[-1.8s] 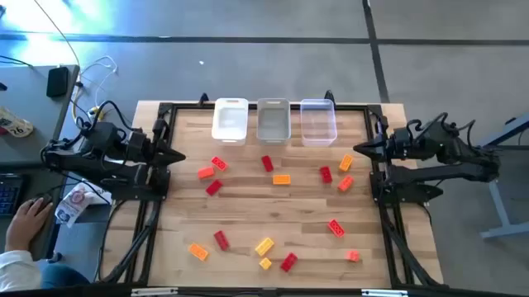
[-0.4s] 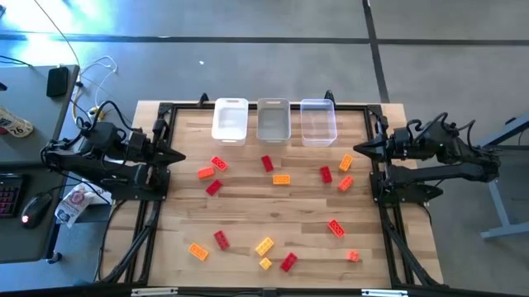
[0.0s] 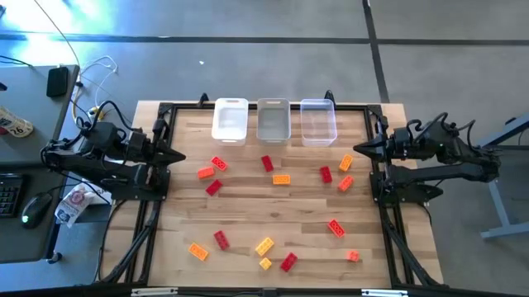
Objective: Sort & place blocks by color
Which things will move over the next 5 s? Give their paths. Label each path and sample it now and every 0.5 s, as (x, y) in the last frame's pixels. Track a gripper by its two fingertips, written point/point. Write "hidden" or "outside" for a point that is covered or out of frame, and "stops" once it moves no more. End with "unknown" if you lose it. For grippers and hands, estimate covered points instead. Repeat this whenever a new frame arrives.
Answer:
robot's left gripper: (187, 158)/(187, 158) (187, 158)/(187, 158) (187, 158)/(187, 158) (187, 158)/(187, 158) (187, 158)/(187, 158) (187, 158)/(187, 158) (187, 158)/(187, 158) (187, 158)/(187, 158) (187, 157)/(187, 157) (190, 154)/(190, 155) (197, 138)/(198, 149)

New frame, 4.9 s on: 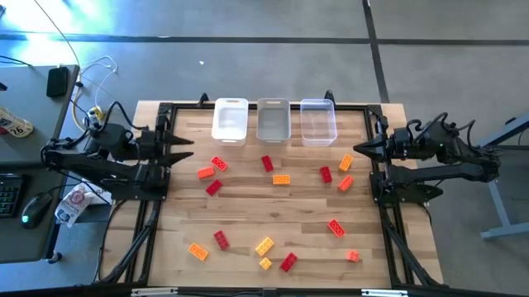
red-orange block: (206, 172) (206, 172) (206, 172) (206, 172) (206, 172) (206, 172) (206, 172) (206, 173) (206, 173) hidden (223, 147)
robot's left gripper: (196, 143)/(196, 152) (204, 130)/(209, 143) (204, 140)/(208, 152) (206, 155)/(209, 166) (206, 164)/(209, 174) (203, 166)/(207, 176) (202, 168)/(205, 178) (202, 171)/(204, 178) (202, 170)/(204, 175) (201, 162)/(204, 167) (220, 144)/(223, 149)

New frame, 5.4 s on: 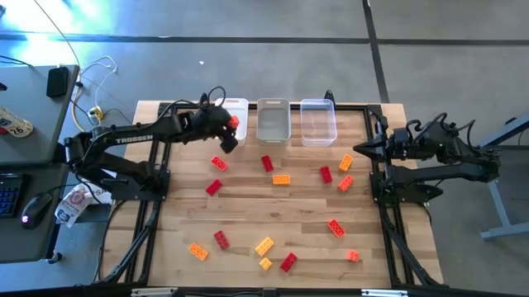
red-orange block: (232, 122) (231, 110) (231, 118) (232, 123) (235, 127) stops
robot's left gripper: (231, 122)/(234, 127) (229, 113)/(232, 118) (228, 119)/(232, 124) (227, 120)/(233, 126) (229, 118)/(235, 127) (232, 124)/(238, 134) (234, 137)/(239, 147) (230, 139)/(236, 149) stops
robot's right gripper: (353, 149)/(353, 149) (353, 148)/(353, 148) (352, 149)/(352, 149) (342, 152)/(342, 152) (329, 155)/(329, 155) (313, 159)/(313, 153) (299, 164)/(301, 151) (287, 175)/(288, 160) (283, 185)/(283, 170) (283, 189)/(283, 176) (283, 187)/(283, 182)

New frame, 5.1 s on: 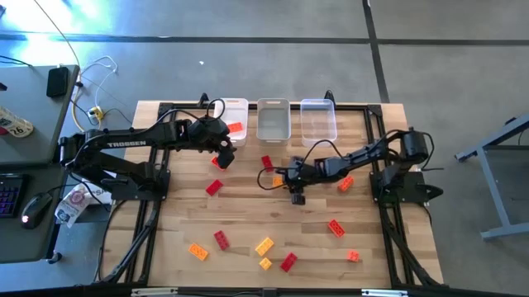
yellow-orange block: (281, 181) (293, 151) (309, 120) (315, 115) (314, 124) (313, 128) stops
robot's left gripper: (230, 140)/(236, 149) (230, 140)/(236, 150) (232, 143)/(237, 153) (233, 146)/(237, 157) (235, 154)/(238, 166) (236, 178)/(234, 192) (233, 197)/(226, 210) (229, 215)/(220, 227) (227, 227)/(218, 239) stops
robot's right gripper: (284, 187)/(284, 181) (292, 162)/(294, 156) (316, 117)/(321, 113) (313, 121)/(318, 118) (313, 130)/(318, 127) (311, 130)/(319, 125) (310, 124)/(318, 119) stops

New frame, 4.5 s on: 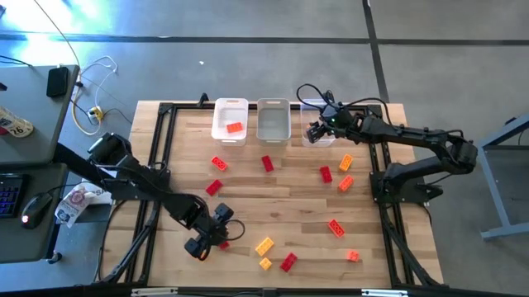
dark red block: (222, 240) (222, 241) (224, 240) (233, 229) (248, 201) (266, 161) (264, 120) (264, 108) (265, 115) (267, 120) (266, 120)
robot's left gripper: (225, 233)/(216, 244) (225, 231)/(217, 242) (224, 234)/(221, 239) (231, 223)/(229, 229) (247, 195)/(245, 201) (265, 157)/(265, 163) (265, 115)/(267, 121) (262, 107)/(264, 113) (264, 114)/(266, 120) (265, 122)/(267, 127) (264, 121)/(267, 126)
robot's right gripper: (310, 124)/(318, 119) (310, 124)/(318, 119) (308, 126)/(316, 121) (305, 132)/(311, 126) (305, 138)/(311, 130) (306, 143)/(311, 134) (308, 138)/(313, 128) (304, 133)/(309, 122) (305, 132)/(311, 122) (307, 136)/(315, 129) (314, 143)/(323, 138)

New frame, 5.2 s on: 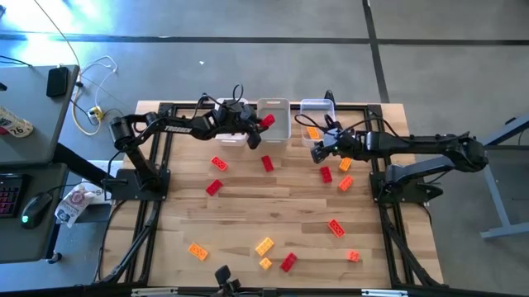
dark red block: (266, 121) (265, 126) (266, 127) (270, 129) stops
robot's left gripper: (265, 123)/(267, 128) (263, 127)/(265, 132) (263, 127)/(266, 132) (263, 121)/(268, 129) (256, 114)/(261, 123) stops
robot's right gripper: (315, 143)/(323, 138) (314, 143)/(323, 138) (314, 143)/(323, 138) (314, 144)/(323, 139) (316, 160)/(322, 153) (314, 171)/(319, 163) (323, 168)/(332, 165) (324, 174)/(333, 172) (334, 162)/(344, 165) (340, 161)/(351, 164) (345, 163)/(356, 167)

